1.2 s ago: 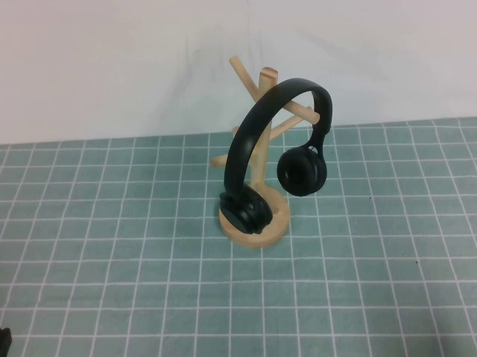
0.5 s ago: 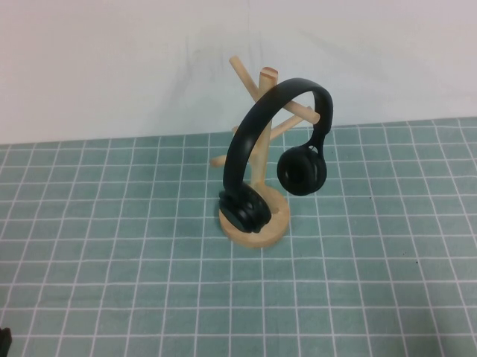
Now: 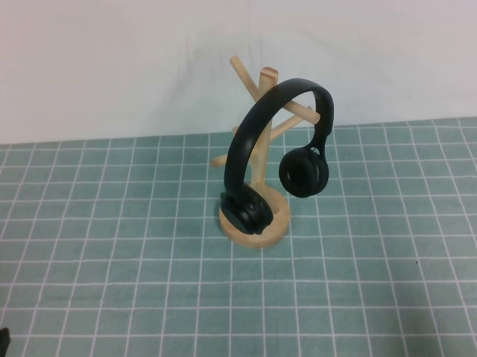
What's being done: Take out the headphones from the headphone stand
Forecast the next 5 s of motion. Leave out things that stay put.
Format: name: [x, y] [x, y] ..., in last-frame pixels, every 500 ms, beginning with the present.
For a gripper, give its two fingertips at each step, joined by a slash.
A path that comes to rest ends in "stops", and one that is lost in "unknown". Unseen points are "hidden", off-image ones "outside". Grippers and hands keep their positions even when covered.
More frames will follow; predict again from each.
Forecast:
black headphones: [277, 156] [276, 156] [275, 155] [273, 154] [275, 155] [275, 155] [272, 154] [281, 150] [289, 151] [291, 117] [344, 112]
wooden headphone stand: [260, 160] [260, 160] [260, 160] [260, 160] [260, 160] [260, 160] [260, 160] [259, 159] [277, 172] [300, 222] [318, 248]
robot's right gripper: outside outside outside outside [474, 174]/[474, 174] [292, 158]/[316, 163] [248, 114]/[275, 127] [239, 102]/[257, 112] [239, 108]/[239, 108] [251, 56]/[251, 56] [262, 43]/[262, 43]

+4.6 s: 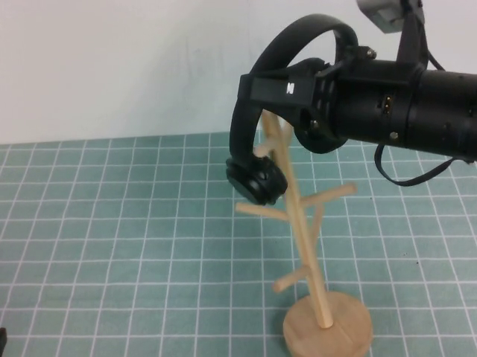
black headphones: [291, 109] [357, 112] [422, 116] [470, 145] [451, 253] [436, 261] [430, 255] [426, 251] stops
wooden headphone stand: [305, 234] [321, 251] [338, 268] [352, 282] [356, 287] stops
robot's right gripper: [254, 50]/[254, 50] [265, 34]/[265, 34] [381, 22]/[381, 22] [431, 135]/[431, 135] [403, 209]/[403, 209] [383, 204]/[424, 209] outside outside outside outside outside

